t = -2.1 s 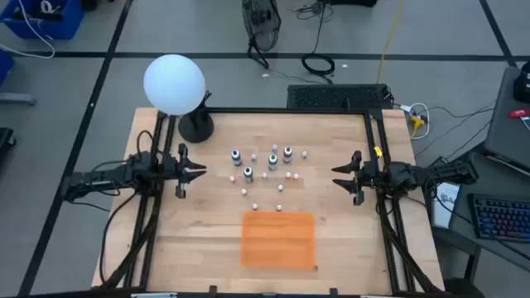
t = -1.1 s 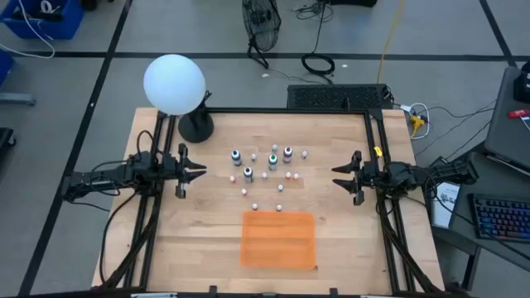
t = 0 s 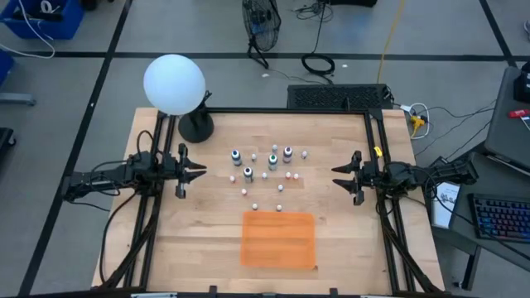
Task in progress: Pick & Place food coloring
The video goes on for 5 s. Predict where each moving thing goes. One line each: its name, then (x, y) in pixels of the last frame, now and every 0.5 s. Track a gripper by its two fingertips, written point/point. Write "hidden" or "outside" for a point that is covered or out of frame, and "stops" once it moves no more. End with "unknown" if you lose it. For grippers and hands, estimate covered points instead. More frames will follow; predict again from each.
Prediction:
robot's right gripper: (333, 179)/(333, 170) (333, 179)/(333, 170) (333, 178)/(333, 171) (333, 162)/(336, 154) (312, 151)/(316, 141) (300, 153)/(304, 140) (300, 153)/(304, 140) (301, 153)/(304, 143) (303, 150)/(304, 147) (300, 155)/(301, 152) (301, 184)/(301, 181)

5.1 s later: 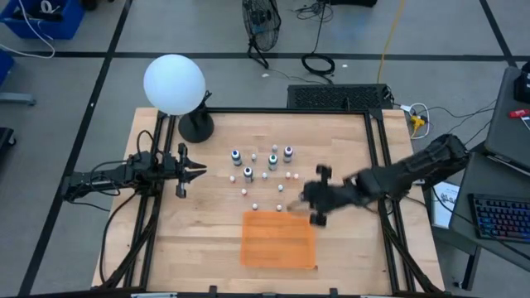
robot's right gripper: (300, 197)/(301, 194) (291, 231)/(291, 227) (305, 233)/(305, 229) (300, 234)/(300, 230) (295, 238)/(294, 235) (291, 243)/(291, 234) (289, 237)/(289, 229) (279, 202)/(280, 192) (278, 194)/(278, 184) (279, 202)/(278, 192) (278, 204)/(277, 194)

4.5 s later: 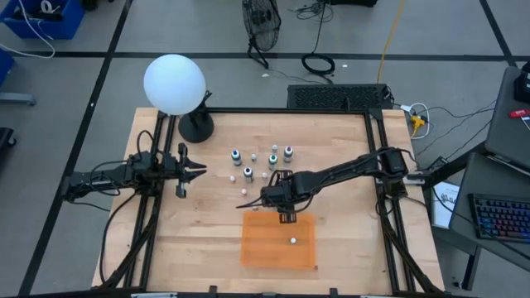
robot's right gripper: (279, 202)/(278, 192) (278, 204)/(277, 194) (279, 207)/(278, 197) (279, 208)/(279, 198) (280, 207)/(280, 196) (279, 207)/(279, 197) (282, 210)/(282, 200) (279, 212)/(279, 202) stops

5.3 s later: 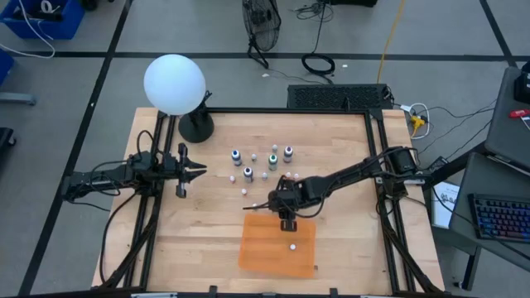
robot's right gripper: (276, 212)/(276, 205) (276, 209)/(276, 207) (275, 203)/(275, 201) (292, 240)/(292, 237) (295, 242)/(295, 240) (295, 245)/(295, 237) (283, 238)/(283, 232) (259, 198)/(260, 187) (254, 201)/(253, 191) (256, 207)/(254, 197) (255, 209)/(254, 200)

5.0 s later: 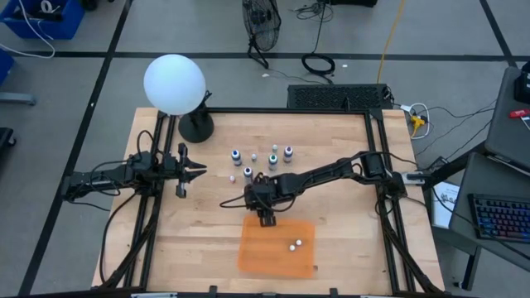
robot's right gripper: (255, 209)/(254, 200) (251, 209)/(250, 199) (251, 209)/(250, 203) (250, 206)/(250, 203) (261, 224)/(260, 220) (290, 267)/(289, 264) (296, 266)/(295, 263) (297, 259)/(296, 256) (296, 262)/(295, 253) (296, 260)/(294, 252) (293, 195)/(294, 185)

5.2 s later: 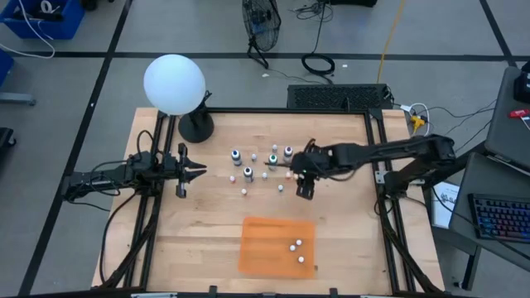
small white-capped food coloring bottle: (296, 177) hidden hidden hidden hidden hidden hidden hidden hidden hidden (291, 234)
robot's right gripper: (295, 179)/(298, 169) (294, 178)/(295, 169) (292, 176)/(294, 167) (294, 175)/(294, 173) (292, 191)/(293, 188) (292, 220)/(291, 217) (289, 233)/(289, 230) (288, 236)/(287, 228) (284, 232)/(284, 224) (282, 181)/(284, 170) (287, 167)/(290, 157)

